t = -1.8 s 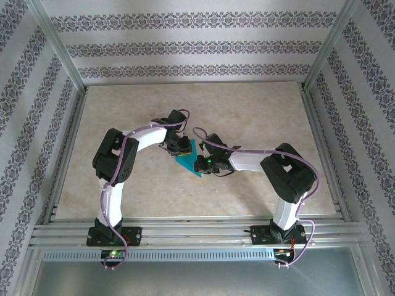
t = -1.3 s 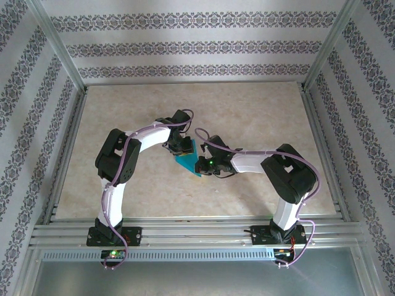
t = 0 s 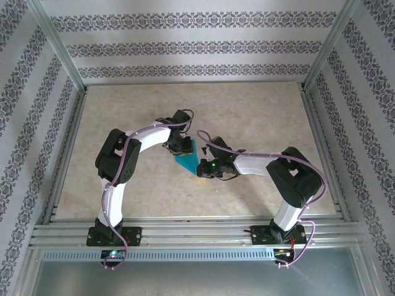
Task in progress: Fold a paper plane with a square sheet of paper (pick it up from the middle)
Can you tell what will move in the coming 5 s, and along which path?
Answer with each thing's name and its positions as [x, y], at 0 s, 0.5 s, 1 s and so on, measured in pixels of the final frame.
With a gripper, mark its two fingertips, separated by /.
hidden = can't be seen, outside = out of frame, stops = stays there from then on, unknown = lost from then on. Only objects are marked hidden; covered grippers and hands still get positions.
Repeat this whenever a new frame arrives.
blue folded paper: [188, 157] [188, 157] [188, 157] [188, 157] [188, 157] [188, 157] [189, 156] [189, 156] [188, 155] [183, 150] [153, 142]
robot's left gripper: [184, 157]/[189, 156] [184, 157]/[189, 156] [184, 157]/[189, 156] [184, 157]/[189, 156] [184, 157]/[189, 156] [186, 153]/[192, 151] [177, 158]/[186, 152] [185, 156]/[190, 152] [190, 152]/[192, 151] [187, 148]/[188, 148] [158, 134]/[159, 134]
robot's right gripper: [198, 174]/[198, 174] [197, 177]/[197, 177] [192, 166]/[192, 166] [196, 173]/[196, 173] [200, 179]/[201, 179] [207, 159]/[214, 160] [209, 153]/[218, 156] [207, 153]/[216, 156] [208, 151]/[217, 154] [213, 147]/[224, 150] [221, 141]/[234, 146]

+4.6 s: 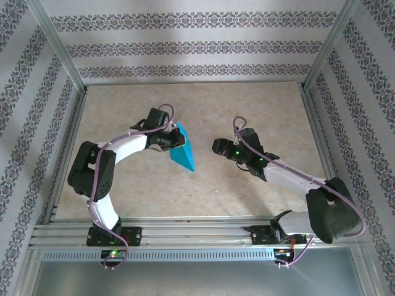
blue folded paper: [181, 149] [146, 141] [155, 142] [164, 145] [172, 156] [179, 158] [185, 158] [182, 156] [178, 154] stops
robot's left gripper: [184, 143]/[185, 143] [154, 133]/[155, 133] [157, 144]/[157, 144] [166, 151]/[168, 153] [181, 151]/[188, 153] [183, 153]/[192, 152] [167, 166]/[174, 167] [164, 164]/[171, 165] [162, 165]/[167, 164] stops
robot's right gripper: [215, 144]/[226, 149] [222, 139]/[235, 145] [226, 140]/[240, 146] [228, 142]/[241, 147] [229, 142]/[242, 149] [227, 145]/[240, 152] [221, 143]/[233, 149] [213, 147]/[225, 153] [193, 156]/[203, 161] [182, 159]/[190, 165] [180, 158]/[184, 162]

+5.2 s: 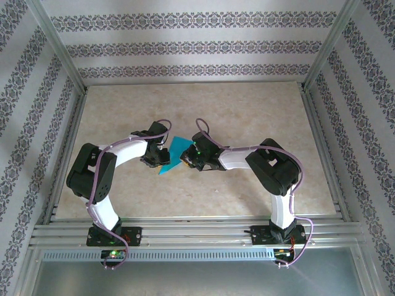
blue folded paper: [177, 153] [190, 151] [205, 153] [205, 152] [205, 152] [205, 152] [205, 152] [206, 153] [210, 154] [212, 158] [213, 161]
robot's left gripper: [162, 165]/[167, 164] [163, 154]/[175, 151] [180, 157]/[196, 161] [192, 156]/[202, 169] [195, 156]/[202, 167] [196, 154]/[201, 162] [196, 157]/[199, 162] [196, 159]/[198, 162] [200, 162]/[201, 163] [204, 166]/[205, 166] [207, 168]/[207, 168]
robot's right gripper: [182, 159]/[183, 160] [196, 156]/[196, 157] [212, 162]/[212, 162] [209, 154]/[210, 154] [207, 156]/[207, 156] [206, 156]/[206, 157] [205, 156]/[206, 159] [208, 149]/[214, 160] [217, 146]/[228, 155] [218, 154]/[229, 161] [218, 156]/[230, 164]

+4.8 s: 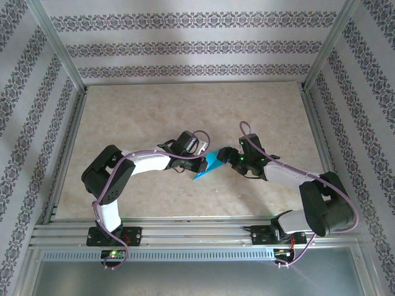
blue folded paper: [213, 160] [212, 163] [205, 158] [201, 154] [206, 156] [208, 156] [210, 157] [210, 157] [211, 156] stops
robot's left gripper: [206, 167]/[206, 168] [207, 168]/[208, 168] [202, 168]/[202, 168] [195, 163]/[196, 163] [203, 164]/[205, 164] [205, 166]/[206, 166] [207, 166]/[207, 166] [206, 167]/[207, 167] [206, 168]/[208, 168] [206, 167]/[209, 167] [202, 166]/[208, 167]
robot's right gripper: [219, 157]/[231, 164] [216, 157]/[229, 166] [216, 154]/[228, 162] [213, 152]/[225, 159] [207, 149]/[218, 154] [210, 150]/[221, 155] [215, 152]/[225, 157] stops

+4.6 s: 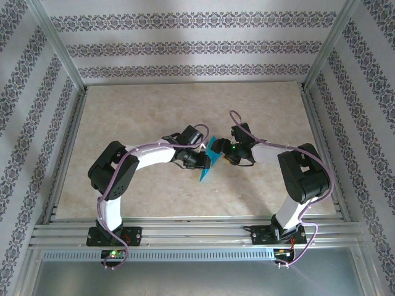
blue folded paper: [211, 155] [211, 152] [211, 149] [212, 147] [214, 150] [215, 153] [217, 155] [206, 154] [194, 152] [197, 151] [200, 149]
robot's left gripper: [205, 167]/[209, 167] [201, 166]/[207, 166] [201, 162]/[202, 162] [201, 157]/[201, 157] [203, 160]/[203, 160] [211, 166]/[211, 166] [204, 161]/[204, 161] [179, 145]/[180, 145] [187, 158]/[187, 158] [192, 159]/[192, 159] [195, 154]/[195, 154]
robot's right gripper: [213, 150]/[224, 158] [213, 150]/[224, 158] [216, 151]/[227, 158] [219, 149]/[225, 153] [221, 146]/[227, 149] [227, 150]/[230, 153] [227, 143]/[235, 149] [226, 148]/[235, 154] [228, 148]/[235, 155] [218, 150]/[223, 155] [209, 155]/[211, 157]

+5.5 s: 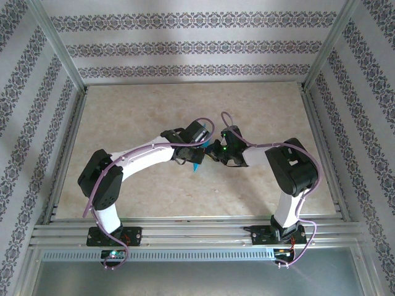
blue folded paper: [201, 147] [203, 147] [207, 152] [207, 152] [207, 152] [207, 152] [208, 152] [212, 150] [192, 146] [180, 147] [176, 152]
robot's left gripper: [197, 156]/[197, 156] [203, 160]/[203, 160] [202, 162]/[202, 162] [202, 162]/[204, 162] [192, 155]/[203, 159] [154, 151]/[172, 148] [141, 157]/[160, 151] [140, 156]/[159, 150] [141, 153]/[158, 146] [158, 157]/[168, 151] [163, 159]/[169, 155]
robot's right gripper: [205, 153]/[206, 153] [206, 154]/[207, 154] [214, 155]/[215, 156] [217, 153]/[220, 155] [223, 151]/[228, 155] [198, 143]/[214, 143] [195, 152]/[205, 149] [203, 147]/[204, 147] [193, 136]/[194, 136] [188, 147]/[188, 147] [180, 154]/[181, 154]

